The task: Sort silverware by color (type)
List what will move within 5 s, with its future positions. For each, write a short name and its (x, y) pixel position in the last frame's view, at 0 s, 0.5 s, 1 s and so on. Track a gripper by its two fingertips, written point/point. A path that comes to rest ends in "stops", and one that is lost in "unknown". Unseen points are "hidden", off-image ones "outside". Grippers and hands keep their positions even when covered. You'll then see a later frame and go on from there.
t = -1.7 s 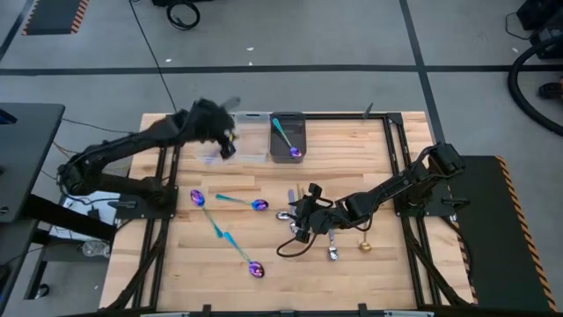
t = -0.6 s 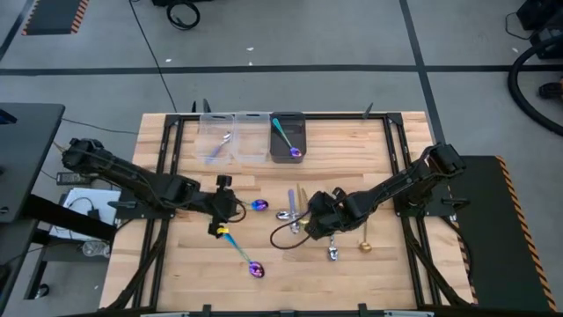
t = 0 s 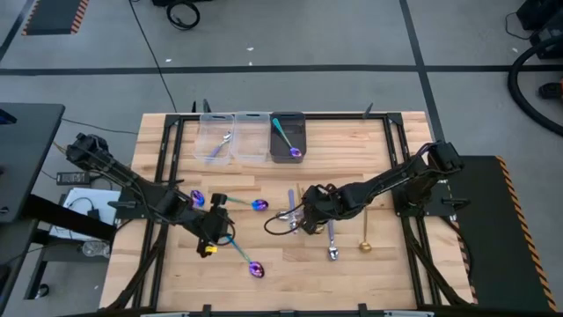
gold spoon: (301, 207) (301, 207) (301, 207) (301, 207) (301, 206) (297, 204) (279, 205) (268, 207) (264, 210) stops
robot's left gripper: (234, 224)/(231, 235) (233, 226)/(230, 237) (232, 218)/(230, 229) (232, 215)/(230, 225) (232, 215)/(230, 225) (239, 207)/(237, 217) (261, 197)/(259, 209) (264, 194)/(261, 204) (261, 196)/(261, 197) (259, 188)/(258, 188) (258, 183)/(257, 183)
robot's right gripper: (305, 213)/(310, 207) (302, 227)/(304, 218) (303, 229)/(303, 220) (305, 229)/(305, 221) (304, 225)/(304, 223) (297, 218)/(297, 217) (282, 222)/(282, 221) (273, 231)/(273, 230) (272, 231)/(272, 230) (274, 246)/(274, 235) (271, 227)/(273, 215)

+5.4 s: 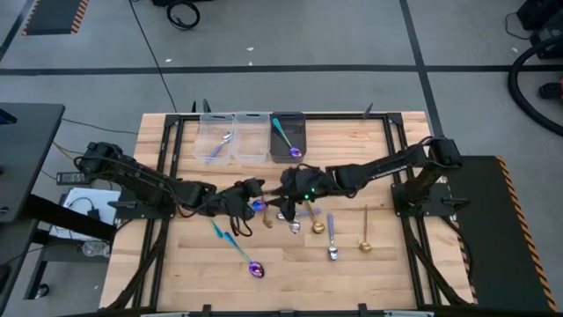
gold spoon: (265, 208) (268, 205) hidden hidden hidden hidden (245, 196) hidden (240, 191) (244, 179) (247, 166)
iridescent spoon with teal handle: (244, 202) (244, 202) (244, 202) (244, 202) (244, 202) (244, 202) (244, 202) (244, 202) hidden hidden (230, 200)
robot's left gripper: (264, 181)/(263, 181) (269, 176)/(269, 176) (271, 176)/(269, 176) (257, 189)/(257, 190) (256, 193)/(256, 194) (248, 195)/(250, 202) (249, 187)/(253, 193) (246, 193)/(252, 200) (244, 197)/(244, 198) (244, 193)/(244, 194) (249, 173)/(249, 173)
robot's right gripper: (268, 203)/(272, 194) (265, 198)/(267, 191) (264, 189)/(264, 189) (277, 193)/(278, 192) (279, 196)/(280, 195) (279, 206)/(280, 204) (279, 211)/(280, 209) stops

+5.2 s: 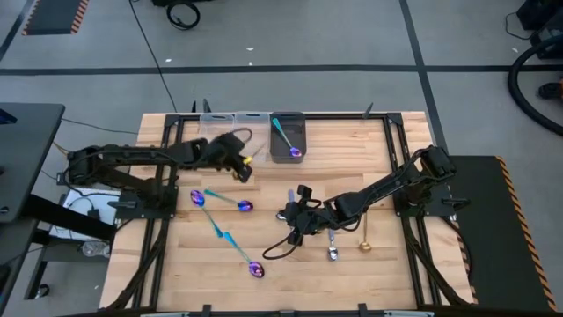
gold spoon: (249, 161) (251, 133) (251, 134) (253, 139) (255, 142) stops
robot's left gripper: (250, 161)/(250, 161) (250, 129)/(251, 129) (251, 132)/(251, 132) (250, 136)/(252, 137) (253, 131)/(257, 137) (246, 164)/(248, 171) (238, 194)/(238, 201) (229, 198)/(229, 205) (232, 196)/(230, 203) (227, 203)/(226, 203) (232, 201)/(232, 201)

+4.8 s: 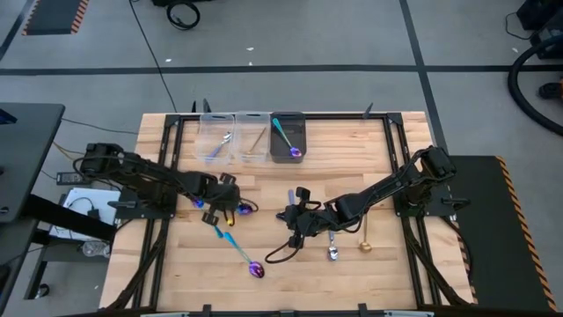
iridescent spoon with teal handle: (230, 201) (235, 201) (239, 203) (246, 204) (253, 203) (261, 207) (267, 199) (268, 200) (272, 192) (277, 187) (279, 182)
robot's left gripper: (229, 202)/(229, 203) (235, 200)/(235, 201) (238, 203)/(238, 203) (248, 203)/(247, 204) (254, 201)/(253, 201) (262, 204)/(262, 204) (267, 198)/(267, 197) (268, 198)/(268, 198) (271, 197)/(271, 197) (266, 201)/(265, 202) (259, 199)/(256, 205)
robot's right gripper: (278, 217)/(279, 215) (279, 217)/(279, 215) (274, 217)/(274, 215) (270, 209)/(270, 208) (267, 202)/(268, 198) (262, 189)/(265, 184) (260, 192)/(263, 186) (260, 189)/(263, 183) (260, 184)/(261, 182) (264, 180)/(264, 178) (266, 175)/(267, 173)

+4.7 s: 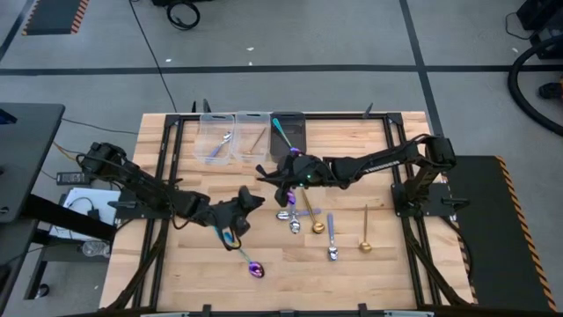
iridescent spoon with teal handle: (278, 186) (280, 180) (287, 161) (292, 148) (292, 142) (290, 139) stops
robot's left gripper: (264, 200)/(262, 203) (255, 198)/(252, 204) (240, 198)/(238, 204) (227, 185)/(229, 192) (200, 158)/(202, 164) (196, 172)/(194, 179) (205, 168)/(205, 176) (212, 174)/(212, 181) stops
robot's right gripper: (264, 178)/(265, 176) (266, 173)/(267, 171) (272, 157)/(273, 155) (281, 138)/(282, 136) (279, 134)/(280, 132) (275, 131)/(276, 130) (271, 124)/(272, 122) (274, 122)/(275, 121) (277, 127)/(280, 125) (280, 127)/(282, 125) (282, 147)/(284, 143)

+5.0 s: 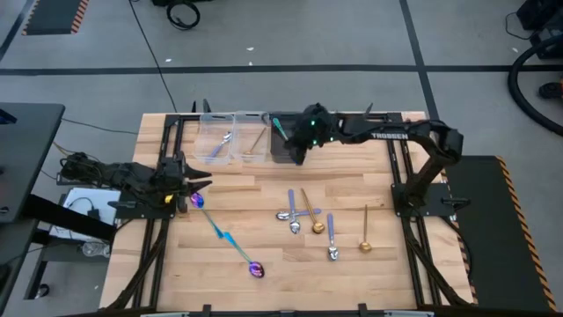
silver spoon with lavender handle: (332, 238) (332, 238) (332, 238) (332, 238) (332, 238) (332, 238) hidden hidden hidden hidden (319, 210)
robot's left gripper: (212, 175)/(213, 182) (221, 189)/(221, 195) (225, 191)/(225, 198) (226, 188)/(226, 195) (227, 180)/(228, 187) (227, 180)/(228, 187) (227, 180)/(228, 187) (227, 180)/(228, 187) (227, 180)/(228, 188) (227, 182)/(228, 189) (231, 189)/(232, 196)
robot's right gripper: (282, 147)/(284, 143) (283, 182)/(284, 178) (296, 197)/(298, 192) (319, 208)/(322, 204) (333, 222)/(337, 218) (327, 234)/(334, 229) (328, 238)/(337, 232) (329, 241)/(338, 236) (334, 237)/(336, 236) (337, 225)/(339, 223) (317, 213)/(319, 211)

